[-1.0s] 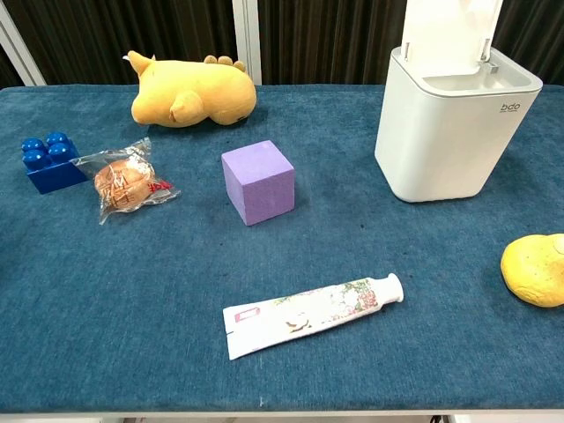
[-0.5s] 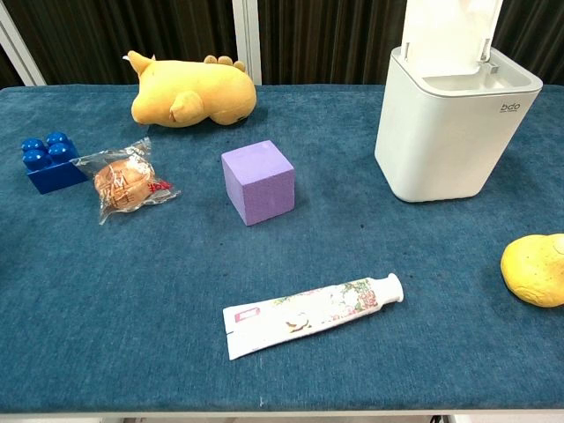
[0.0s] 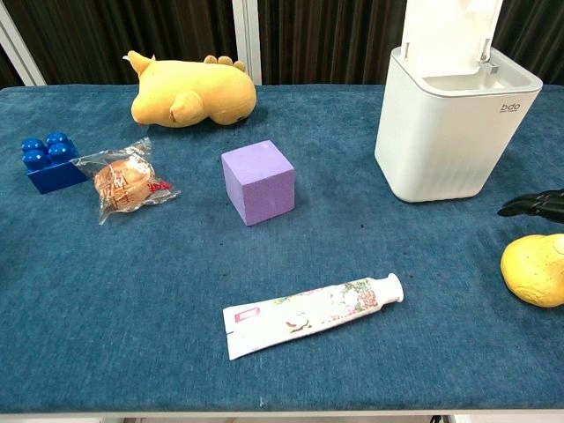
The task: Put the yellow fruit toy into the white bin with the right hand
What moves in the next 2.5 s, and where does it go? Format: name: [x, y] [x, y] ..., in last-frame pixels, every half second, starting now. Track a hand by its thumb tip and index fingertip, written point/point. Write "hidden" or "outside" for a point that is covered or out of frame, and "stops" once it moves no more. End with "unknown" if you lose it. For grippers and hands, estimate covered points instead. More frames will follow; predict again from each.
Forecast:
yellow fruit toy: [540, 270] [542, 246] [562, 25] [488, 34] hidden hidden
right hand: [562, 289]/[499, 212] [559, 284]/[510, 221] outside [506, 68]/[520, 11] outside outside

